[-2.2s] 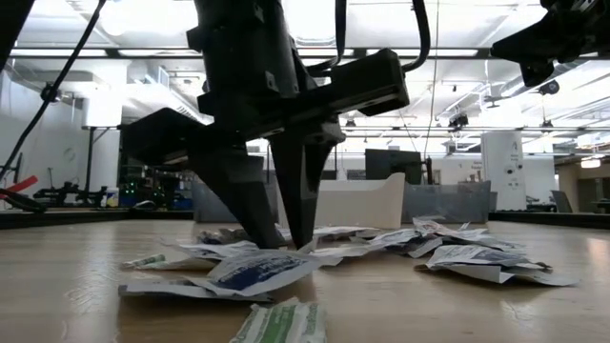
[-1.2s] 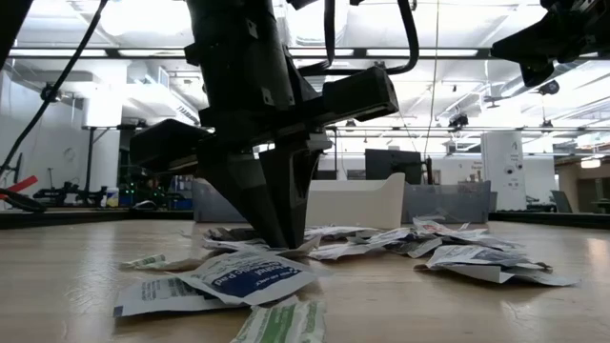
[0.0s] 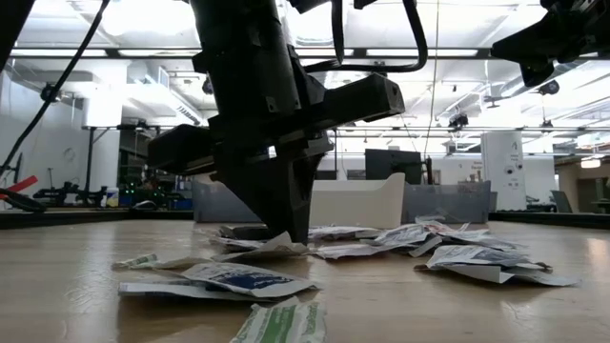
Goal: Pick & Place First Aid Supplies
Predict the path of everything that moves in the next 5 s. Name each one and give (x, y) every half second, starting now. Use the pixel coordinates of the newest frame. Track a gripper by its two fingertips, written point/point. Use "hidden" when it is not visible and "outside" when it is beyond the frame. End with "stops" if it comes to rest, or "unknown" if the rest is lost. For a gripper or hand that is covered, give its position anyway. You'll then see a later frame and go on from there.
small white packet: (254, 244) (256, 245) (259, 245) (269, 239) (286, 234) (326, 198) (382, 143) (397, 96) (374, 133) hidden hidden
robot's left gripper: (294, 253)/(300, 253) (292, 249)/(314, 246) (298, 264)/(320, 262) (292, 258)/(297, 259) (305, 247)/(305, 247) (337, 217)/(337, 217) (396, 137)/(396, 137) (404, 90)/(404, 90) (374, 125)/(374, 125) (354, 150)/(354, 150) (354, 179)/(354, 179)

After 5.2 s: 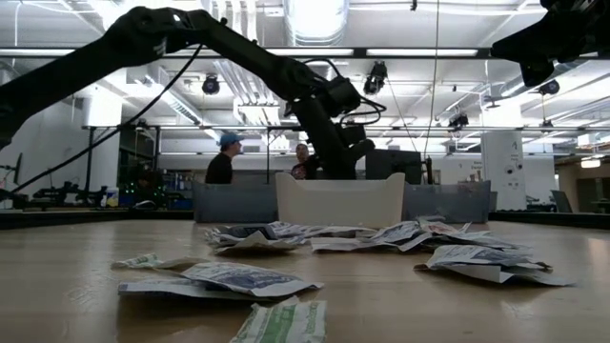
blue and white alcohol pad packet: (250, 279) (250, 279) (250, 279) (250, 279) (250, 279) (250, 279) (250, 279) (250, 279) (250, 279) (248, 280) (261, 274)
blue and white wipe packet: (194, 289) (194, 289) (194, 289) (194, 289) (194, 289) (194, 289) (194, 289) (194, 289) (194, 289) (194, 289) (222, 286)
robot's left gripper: (354, 190)/(354, 190) (353, 192)/(355, 192) (362, 136)/(371, 131) (375, 76)/(386, 62) (342, 81)/(363, 58) (283, 153)/(279, 136) (288, 197)/(277, 184) (289, 217)/(275, 213) (272, 227)/(255, 223) (248, 276)/(230, 281) (263, 278)/(262, 279)

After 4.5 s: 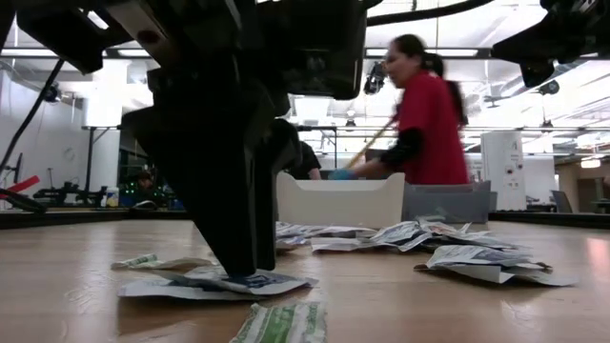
blue and white alcohol pad packet: (248, 280) (261, 274) (293, 279) (363, 187) (407, 121) (383, 128) (359, 135) (340, 141) hidden hidden hidden
blue and white wipe packet: (194, 289) (222, 286) (239, 291) (252, 289) stops
robot's left gripper: (248, 276)/(230, 281) (263, 278)/(262, 279) (290, 260)/(290, 260) (346, 182)/(346, 182) (410, 99)/(410, 99) (391, 54)/(391, 54) (355, 108)/(355, 108) (335, 132)/(335, 132) (342, 172)/(342, 172) (342, 178)/(342, 178) (335, 157)/(339, 158)

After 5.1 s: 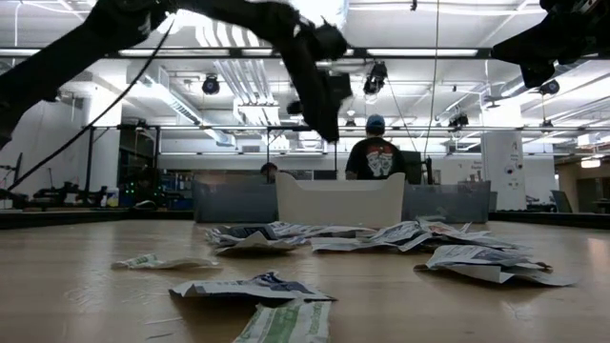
blue and white wipe packet: (252, 289) (252, 289) (252, 289) (252, 289) (252, 289) (252, 289) (252, 289) (252, 291) (248, 283) (319, 182) (339, 50)
robot's left gripper: (331, 140)/(336, 141) (313, 79)/(319, 70) (297, 32)/(304, 10) (281, 10)/outside (280, 79)/(297, 45) (266, 211)/(272, 206) (241, 226)/(239, 224) (241, 285)/(240, 293) (238, 300)/(238, 303) (318, 172)/(318, 172) (345, 2)/(345, 2)

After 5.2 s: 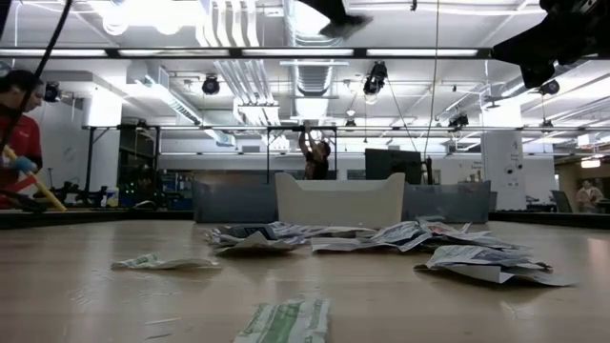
blue and white wipe packet: (345, 27) (340, 93) (335, 127) hidden hidden hidden hidden hidden hidden hidden hidden
robot's left gripper: (340, 16)/(340, 16) (338, 81)/(338, 81) (335, 115)/(335, 115) (342, 154)/(342, 154) (345, 184)/(345, 184) (344, 183)/(344, 185) (349, 127)/(350, 132) (360, 65)/(364, 67) (365, 21)/(373, 13) (293, 140)/(302, 139) (244, 206)/(253, 209)

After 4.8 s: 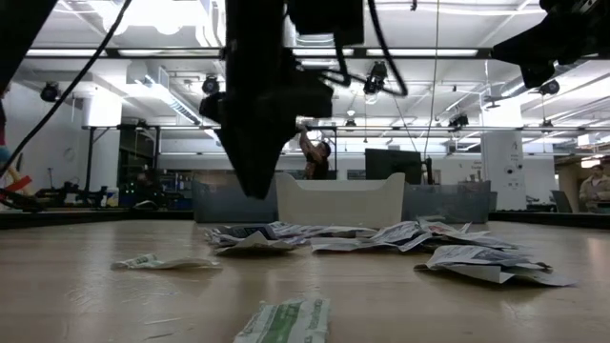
thin white wrapped bandage: (250, 234) (250, 234) (250, 234) (249, 229) (248, 220) (254, 200) (272, 150) (332, 109) (295, 131) (253, 160) (246, 183)
white packet with printed text: (300, 232) (300, 232) (300, 232) (297, 228) (292, 220) (289, 213) (280, 212) (283, 232) stops
robot's left gripper: (254, 192)/(262, 196) (244, 209)/(253, 212) (226, 234)/(234, 238) (224, 247)/(230, 250) (234, 238)/(234, 238) (247, 206)/(247, 206) (265, 158)/(265, 158) (326, 109)/(326, 109) (288, 132)/(288, 132) (250, 156)/(250, 156) (244, 177)/(244, 177)

